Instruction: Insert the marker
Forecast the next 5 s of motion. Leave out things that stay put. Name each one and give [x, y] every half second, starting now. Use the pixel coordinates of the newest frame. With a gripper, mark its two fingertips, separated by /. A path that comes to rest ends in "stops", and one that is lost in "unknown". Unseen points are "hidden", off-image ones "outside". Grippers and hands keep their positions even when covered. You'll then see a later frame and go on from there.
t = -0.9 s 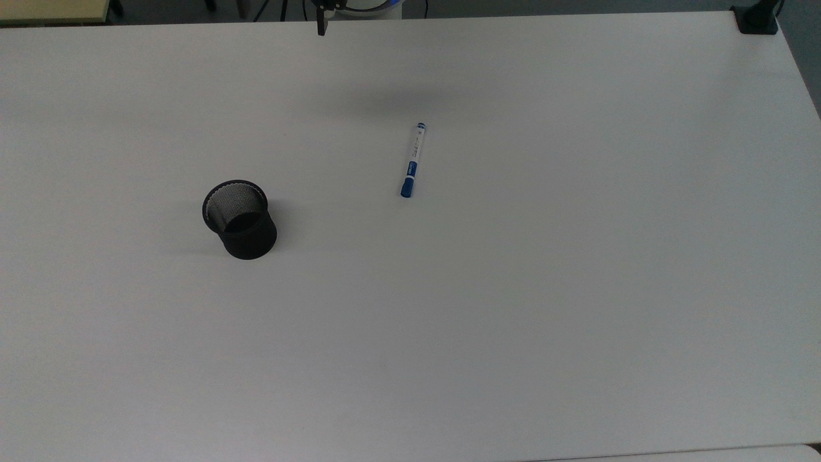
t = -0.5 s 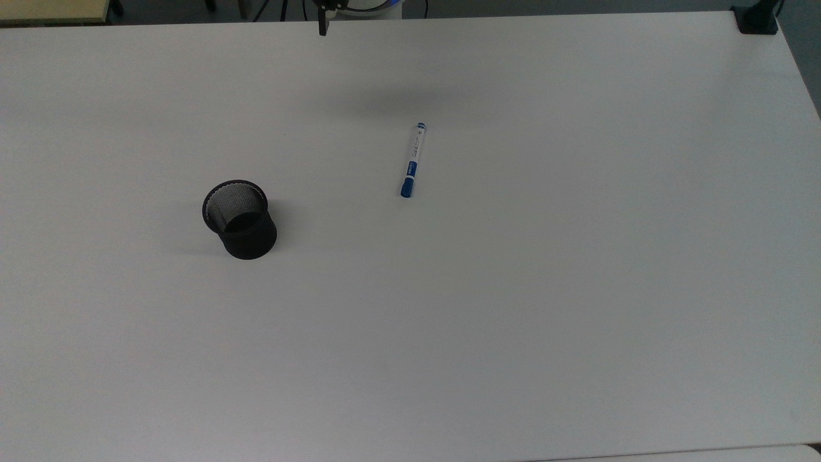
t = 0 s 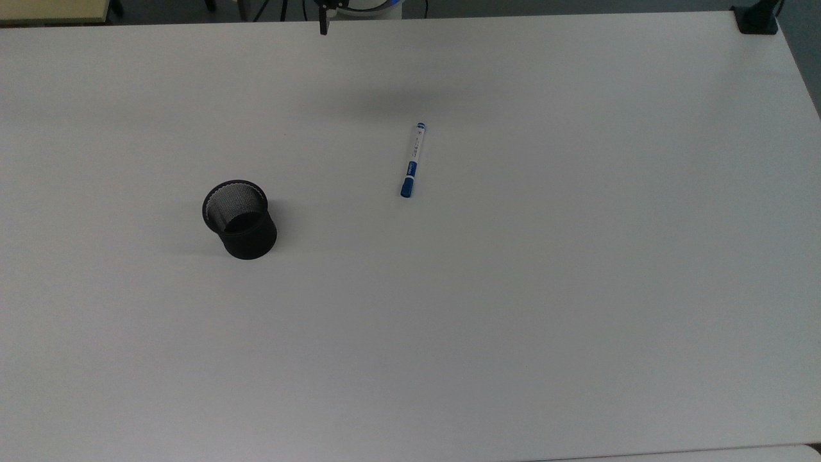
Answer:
blue and white marker: [413, 160] [413, 160] [413, 160] [413, 160] [413, 160] [412, 160] [400, 159] [317, 138] [218, 172] [214, 215] [218, 218]
gripper: [249, 19]/[320, 31] [290, 59]/[357, 56] [373, 128]/[432, 130] [382, 177]/[435, 183] [388, 188]/[433, 196] [396, 191]/[426, 196] [389, 197]/[403, 200] [288, 157]/[304, 161] [179, 195]/[195, 199] [180, 237]/[196, 240] [180, 239]/[196, 243]

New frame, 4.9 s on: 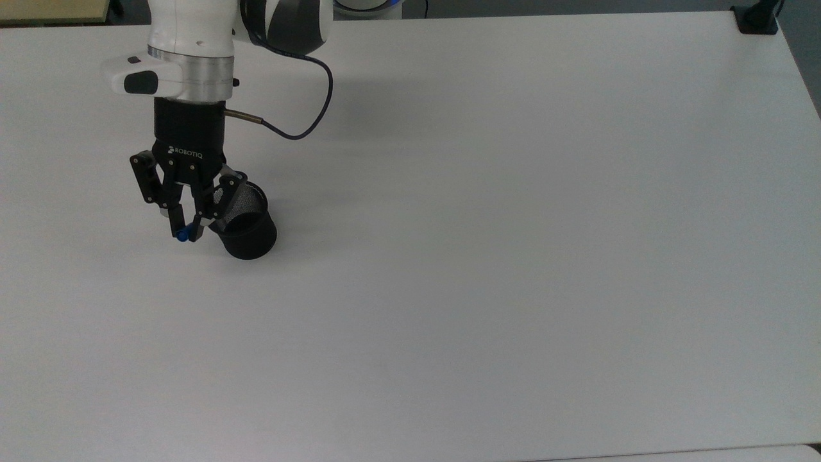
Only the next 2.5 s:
blue and white marker: [214, 217] [237, 221] [246, 218] stops
gripper: [179, 239]/[195, 243] [166, 232]/[208, 242] [153, 188]/[217, 206] [206, 72]/[272, 92] [237, 40]/[303, 59] unknown

